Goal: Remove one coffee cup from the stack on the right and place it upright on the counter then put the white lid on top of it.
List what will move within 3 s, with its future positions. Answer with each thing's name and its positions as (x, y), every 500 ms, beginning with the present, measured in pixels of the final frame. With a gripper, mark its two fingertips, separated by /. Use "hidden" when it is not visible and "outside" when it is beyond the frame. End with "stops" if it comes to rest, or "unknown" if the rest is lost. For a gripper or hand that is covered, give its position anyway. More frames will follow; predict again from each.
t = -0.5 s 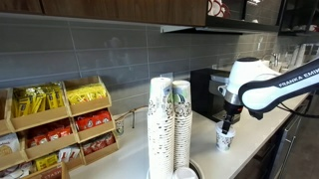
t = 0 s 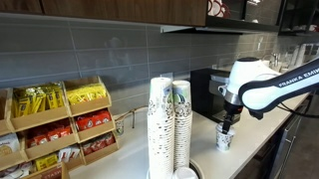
gripper: (228, 122)/(225, 133) (228, 122)/(225, 133) (227, 121)/(224, 132) (230, 115)/(228, 127) (236, 109)/(234, 122) (240, 105)/(239, 119) (242, 106)/(241, 120)

